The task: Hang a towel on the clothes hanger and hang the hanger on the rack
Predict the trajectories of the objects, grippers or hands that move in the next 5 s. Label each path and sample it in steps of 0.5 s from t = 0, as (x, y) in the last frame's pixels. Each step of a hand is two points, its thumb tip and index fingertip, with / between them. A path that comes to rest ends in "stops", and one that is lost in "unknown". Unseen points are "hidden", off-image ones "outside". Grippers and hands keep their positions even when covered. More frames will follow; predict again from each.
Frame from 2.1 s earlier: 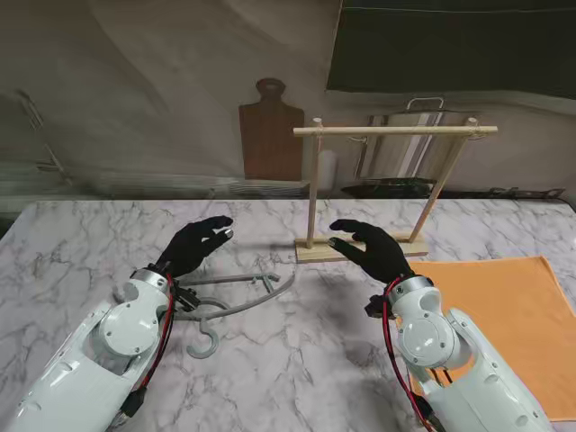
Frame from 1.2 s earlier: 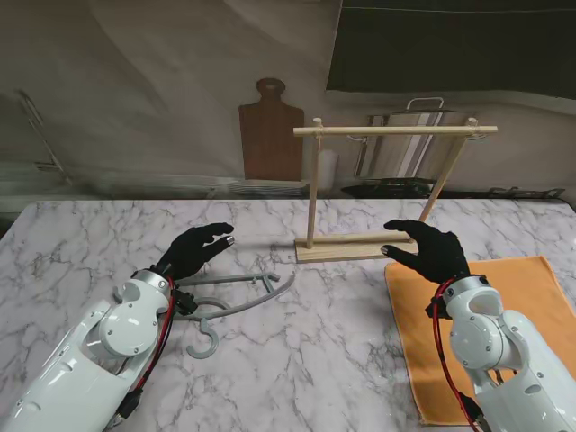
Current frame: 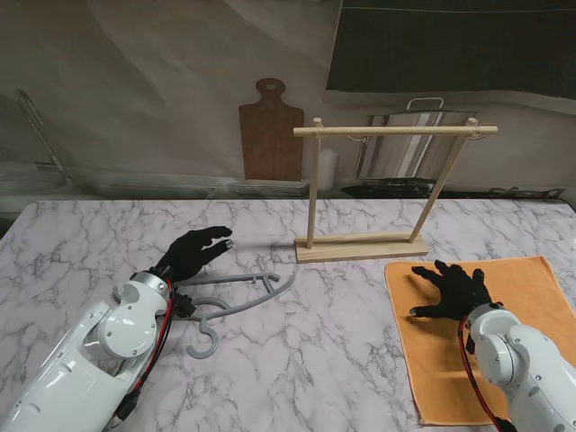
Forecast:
orange towel: (491, 337) (491, 337) (489, 332) (486, 329) (482, 327) (472, 324) (443, 318) (416, 312) (402, 310) stops
right hand: (411, 312)/(412, 268) (409, 318)/(407, 281) (409, 301)/(404, 283) (405, 294)/(402, 282) (395, 290)/(396, 278) (376, 289)/(379, 278) (348, 283)/(352, 272) (323, 279)/(326, 268) (306, 289)/(306, 276) (310, 294)/(317, 260) (340, 299)/(343, 257)

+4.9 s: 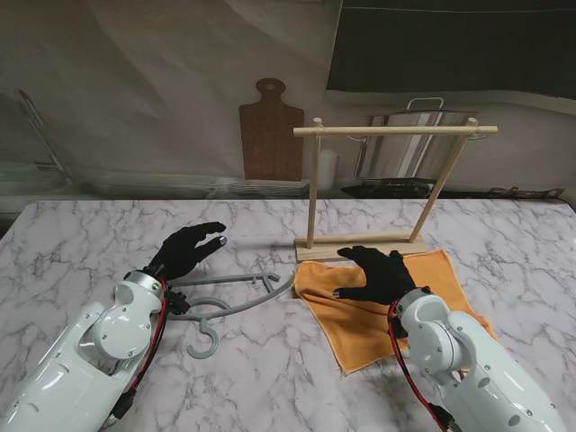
orange towel: (400, 309) (400, 309) (400, 309) (400, 309) (400, 309) (400, 309) (400, 311) (400, 312) (397, 312) (380, 311) (363, 311)
right hand: (335, 293)/(338, 252) (365, 326)/(364, 280) (424, 308)/(417, 267) (452, 306)/(439, 269) (451, 308)/(438, 276) (445, 298)/(436, 279) (445, 288)/(440, 279) (442, 283)/(440, 273) (434, 273)/(432, 262) (404, 268)/(400, 255) (359, 273)/(355, 261)

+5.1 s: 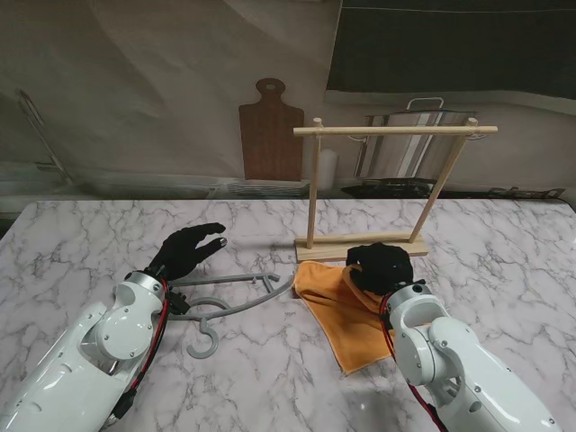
orange towel: (360, 311) (347, 312) (345, 314) (345, 316) (345, 317) (345, 317) (345, 317) (344, 315) (343, 312) (344, 312) (351, 312)
right hand: (351, 274)/(347, 263) (317, 295)/(314, 283) (302, 309)/(304, 291) (313, 312)/(322, 279) (342, 306)/(360, 253) (351, 342)/(363, 281) (347, 366)/(358, 303) (349, 369)/(355, 309) (353, 352)/(354, 311) (359, 339)/(354, 314) (364, 330)/(362, 306)

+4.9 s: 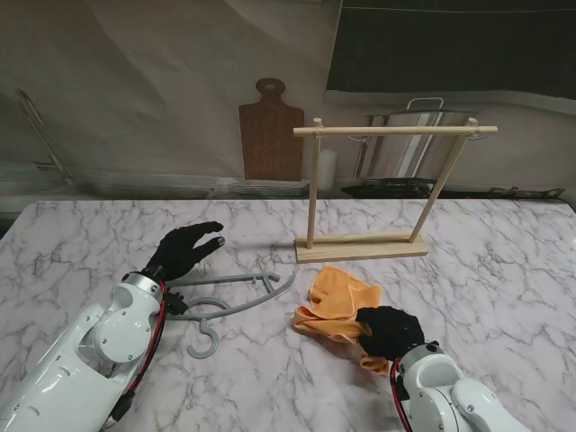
orange towel: (347, 315) (366, 296) (381, 263) (383, 278) (382, 277) (381, 279) (381, 282) stops
gray plastic clothes hanger: (206, 302) (206, 302) (206, 302) (206, 302) (206, 302) (206, 302) (206, 302) (206, 299) (205, 292) (207, 280) (213, 280)
left hand: (223, 240)/(223, 227) (227, 242)/(226, 228) (218, 246)/(218, 231) (191, 267)/(192, 237) (177, 299)/(183, 247) (173, 321)/(184, 265) (169, 332)/(184, 278) (170, 331)/(186, 278) (171, 310)/(187, 275) (171, 288)/(184, 274) (183, 284)/(188, 272)
right hand: (360, 339)/(357, 315) (383, 285)/(381, 263) (394, 250)/(397, 226) (397, 256)/(402, 233) (397, 258)/(403, 234) (397, 260)/(402, 237) (396, 262)/(402, 240) (395, 262)/(401, 241) (395, 262)/(401, 241) (396, 264)/(402, 242) (399, 266)/(404, 244)

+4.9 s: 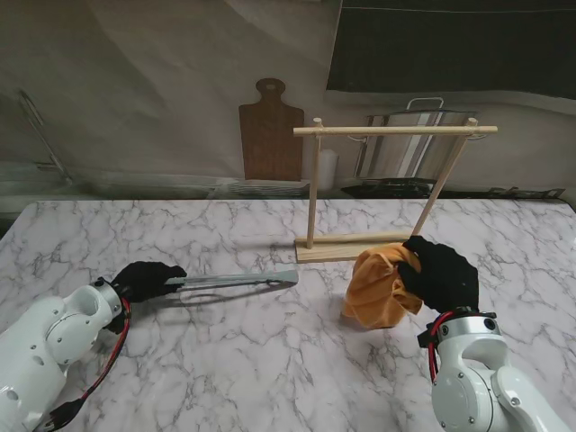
orange towel: (383, 285) (383, 285) (383, 286) (386, 287) (391, 285) (386, 288) (373, 282) (381, 254) (387, 244) (390, 237) (384, 250)
gray plastic clothes hanger: (211, 282) (222, 273) (225, 276) (227, 283) (257, 262) (299, 252) (333, 249) (349, 260) (350, 271) (354, 274) (352, 268)
left hand: (180, 285)/(186, 274) (197, 276)/(197, 263) (205, 279)/(201, 264) (206, 287)/(203, 272) (237, 266)/(233, 252) (279, 255)/(275, 242) (313, 252)/(309, 240) (327, 262)/(323, 248) (330, 269)/(324, 257) (333, 274)/(327, 261) (331, 268)/(324, 256)
right hand: (399, 266)/(404, 244) (401, 266)/(406, 243) (403, 268)/(407, 245) (406, 270)/(410, 247) (413, 270)/(417, 247) (408, 275)/(413, 249) (394, 264)/(398, 240) (399, 234)/(405, 211) (404, 216)/(409, 193) (406, 207)/(411, 185) (401, 231)/(408, 209)

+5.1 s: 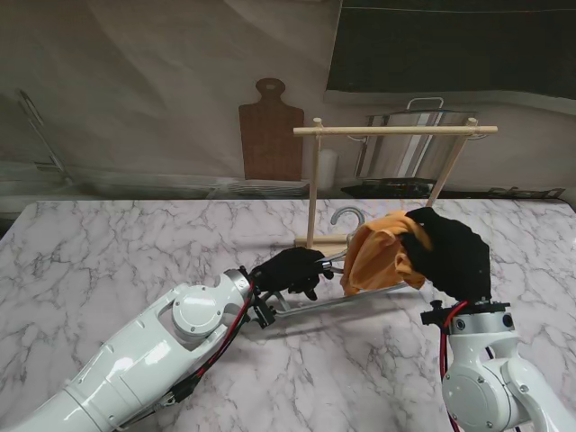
orange towel: (383, 253) (390, 261) (374, 281) (367, 286) (364, 287) (360, 290) (354, 293) (352, 291) (346, 291) (335, 306) (337, 316)
gray plastic clothes hanger: (352, 267) (353, 265) (356, 257) (356, 251) (363, 242) (363, 241) (361, 244) (359, 241) (354, 240) (342, 257) (347, 264)
left hand: (330, 266)/(324, 255) (330, 263)/(323, 253) (333, 257)/(326, 247) (332, 251)/(325, 239) (338, 242)/(331, 231) (339, 242)/(332, 231) (338, 244)/(331, 234) (335, 241)/(328, 230) (329, 241)/(324, 230) (318, 260)/(314, 246) (324, 267)/(320, 253)
right hand: (400, 236)/(407, 213) (408, 248)/(412, 227) (386, 261)/(389, 240) (373, 273)/(375, 251) (364, 283)/(365, 263) (353, 294)/(359, 268) (353, 313)/(361, 270) (360, 315)/(372, 285) (382, 291)/(399, 269) (390, 280)/(406, 242) (368, 283)/(383, 220)

